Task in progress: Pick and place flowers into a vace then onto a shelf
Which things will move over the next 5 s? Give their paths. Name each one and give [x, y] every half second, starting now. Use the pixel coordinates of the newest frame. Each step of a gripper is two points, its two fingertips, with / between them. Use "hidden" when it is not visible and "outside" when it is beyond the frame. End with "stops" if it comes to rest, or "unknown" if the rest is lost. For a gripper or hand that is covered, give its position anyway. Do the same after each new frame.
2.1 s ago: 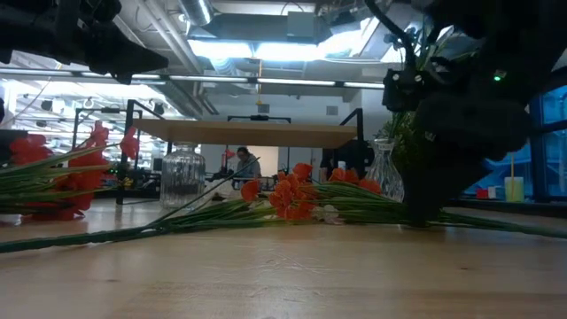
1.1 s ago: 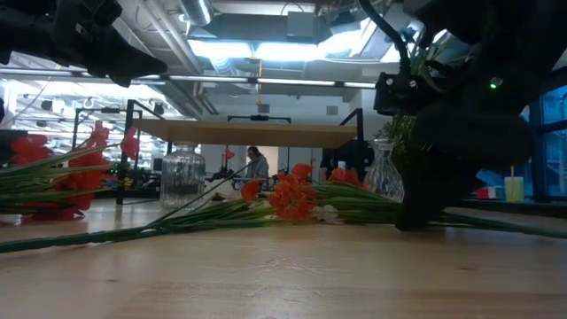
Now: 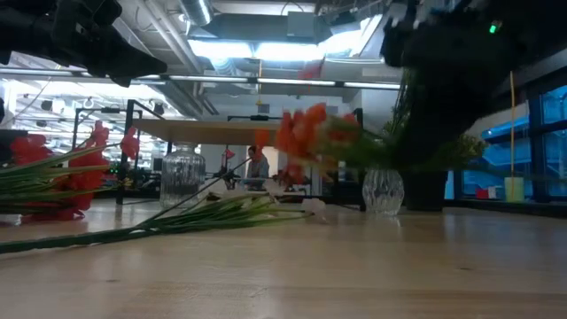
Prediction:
orange flower bunch: [372, 148] [390, 31] [397, 24] [370, 15] [346, 23] [341, 28] [340, 34] [340, 40] [341, 43] [343, 49] [343, 55]
robot's right gripper: [392, 156]/[392, 156] [383, 34]/[383, 35] outside outside [330, 17]/[331, 17] [335, 19]/[336, 19] [336, 36]/[337, 36] [333, 33]/[333, 34] [335, 38]/[336, 38] [340, 50]/[341, 50] [338, 67]/[338, 67]

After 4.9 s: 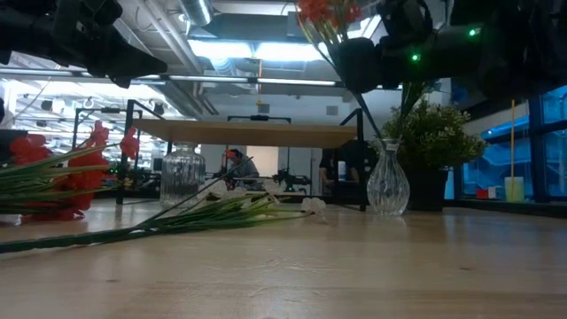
orange flower bunch: [343, 53] [343, 61] [341, 64] [344, 61] [348, 58] [353, 54] [357, 54] [356, 58] [350, 63] [345, 62] [345, 58]
teardrop glass vase: [388, 181] [384, 181] [385, 181] [386, 181] [391, 181] [398, 180] [403, 180] [400, 180] [392, 180] stops
blue flower bunch: [421, 80] [421, 82] [422, 82] [422, 80] [425, 77] [429, 74] [433, 72] [431, 72] [426, 73] stops
robot's right gripper: [339, 63]/[339, 63] [338, 75]/[339, 75] [338, 77]/[343, 76] [341, 78]/[348, 77] [338, 71]/[340, 70] [339, 61]/[339, 61] [345, 50]/[346, 50] [346, 68]/[347, 68] [343, 81]/[344, 81] [336, 79]/[346, 80] [336, 70]/[358, 67]

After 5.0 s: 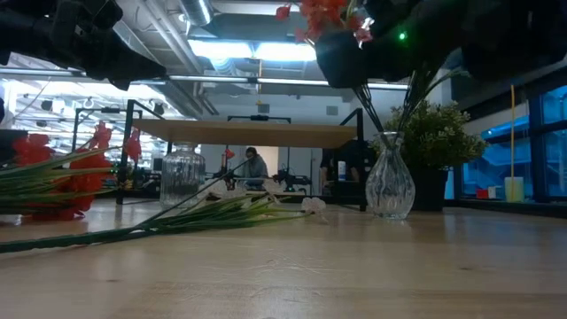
orange flower bunch: [345, 58] [345, 55] [341, 52] [342, 54] [353, 62] [357, 66] [360, 67] [367, 67] [369, 67] [365, 64] [355, 64]
teardrop glass vase: [391, 180] [392, 180] [392, 180] [392, 180] [390, 180] [389, 180] [387, 180] [381, 179] [379, 179] [376, 179] [373, 180]
blue flower bunch: [426, 72] [429, 69] [431, 67] [430, 68] [431, 72] [431, 75] [432, 76] [434, 79] [435, 80] [431, 75] [414, 70]
robot's right gripper: [336, 70]/[358, 67] [331, 49]/[356, 47] [326, 34]/[351, 32] [336, 34]/[343, 34] [348, 58]/[348, 58] [348, 63]/[348, 63] [347, 65]/[351, 65] [338, 64]/[363, 65] [331, 61]/[363, 63] [323, 48]/[355, 50] [320, 43]/[352, 44]

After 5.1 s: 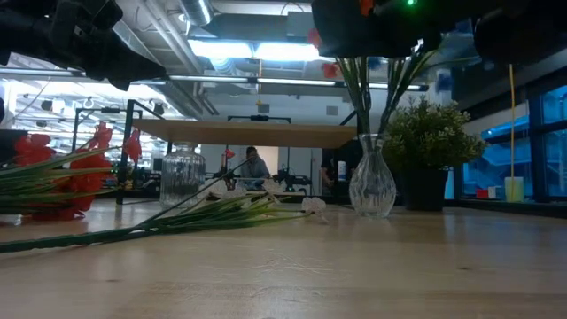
robot's right gripper: [320, 43]/[352, 44] [317, 28]/[351, 26] outside outside outside outside outside outside outside outside outside

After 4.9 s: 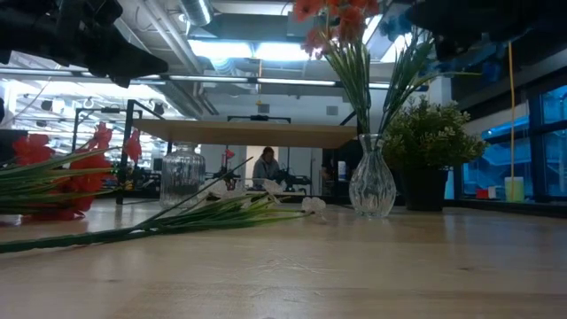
white flower bunch: [190, 218] [190, 218] [190, 218] [190, 218] [190, 218] [190, 218] [190, 218] [190, 218] [192, 218] [212, 212] [244, 136]
robot's left gripper: [168, 68]/[167, 67] [172, 59]/[167, 52] [196, 54]/[195, 45] [228, 37]/[225, 27] [241, 50]/[247, 38] [209, 123]/[223, 113] [192, 172]/[209, 171] [171, 207]/[191, 211] [168, 227]/[185, 235] [173, 230]/[175, 232] [195, 162]/[196, 162]
robot's right gripper: outside [454, 13]/[454, 13] [424, 54]/[424, 54] [452, 44]/[452, 44] [478, 75]/[478, 75] [499, 78]/[499, 78] [527, 73]/[527, 73] [532, 72]/[532, 72] stops

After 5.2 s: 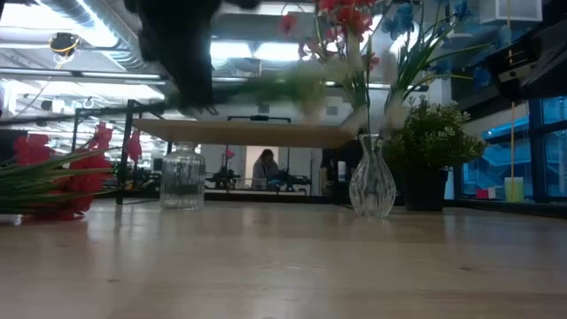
white flower bunch: [257, 92] [183, 18] [206, 22] [205, 33] [193, 40] [212, 38] [243, 34] [233, 34] [224, 34] [204, 39] [196, 46]
robot's left gripper: [203, 109]/[203, 108] [214, 6]/[214, 5] outside [213, 14]/[215, 14] [194, 45]/[196, 45] [204, 46]/[205, 46] [253, 16]/[254, 16] outside [227, 40]/[227, 39] [206, 47]/[206, 46] [200, 60]/[200, 60]

